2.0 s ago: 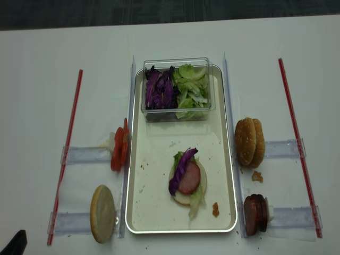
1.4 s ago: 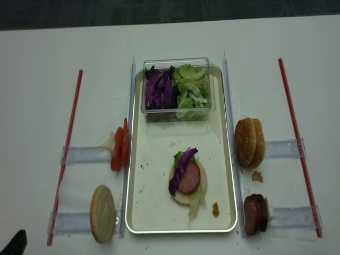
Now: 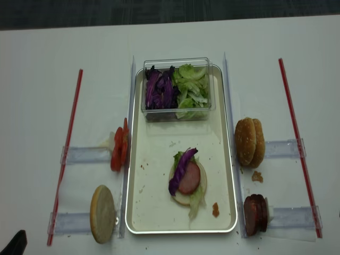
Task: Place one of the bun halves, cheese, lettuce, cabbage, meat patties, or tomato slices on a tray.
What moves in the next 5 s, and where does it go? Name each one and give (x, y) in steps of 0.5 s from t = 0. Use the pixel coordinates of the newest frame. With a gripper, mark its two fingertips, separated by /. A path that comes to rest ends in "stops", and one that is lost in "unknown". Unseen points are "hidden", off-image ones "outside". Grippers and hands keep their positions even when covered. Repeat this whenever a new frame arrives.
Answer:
right gripper: outside outside (315, 134)/(339, 136) (300, 100)/(338, 100) (285, 107)/(326, 108) (267, 116)/(311, 116) (240, 127)/(280, 127) (228, 134)/(265, 135) (221, 137)/(258, 137) (217, 140)/(255, 139) (221, 142)/(253, 141)

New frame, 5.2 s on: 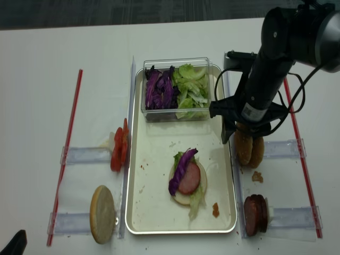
sesame bun top: (244, 142) (242, 142) (242, 142) (242, 144) (241, 142) (234, 137) (222, 132) (207, 129) (189, 145) (181, 153) (184, 158)
sesame bun top: (255, 143) (256, 144) (256, 144) (257, 145) (258, 145) (252, 147) (244, 151) stops
right gripper: (224, 143)/(253, 141) (232, 144)/(250, 142) (234, 145)/(249, 143) (235, 147)/(249, 144) (234, 145)/(248, 143) (228, 140)/(242, 138) (216, 135)/(229, 135) (201, 132)/(214, 132) (184, 146)/(196, 146) (177, 153)/(189, 155) (180, 158)/(190, 161)

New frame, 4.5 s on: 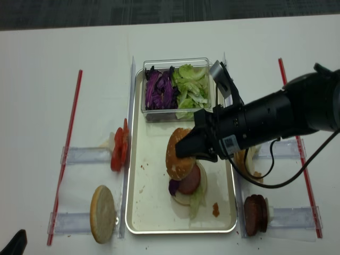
sesame bun top: (181, 154) (184, 159) (186, 164) (186, 172) (186, 174) (187, 174) (188, 175) (190, 174) (191, 174) stops
right gripper: (177, 154)/(189, 156) (180, 159)/(190, 161) (183, 164)/(192, 167) (182, 170)/(192, 174) (183, 172)/(192, 176) (182, 171)/(195, 177) (181, 169)/(197, 178) (182, 169)/(199, 176) (186, 168)/(203, 173) (191, 168)/(208, 170) (194, 160)/(211, 161)

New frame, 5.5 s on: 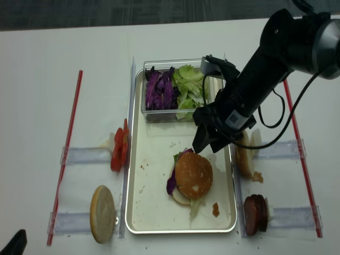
right gripper: (196, 152)/(214, 152) (205, 129)/(225, 127) (217, 109)/(238, 105) (238, 91)/(261, 88) (266, 74)/(289, 74) (283, 62)/(308, 63) (298, 63)/(325, 62) outside outside outside outside

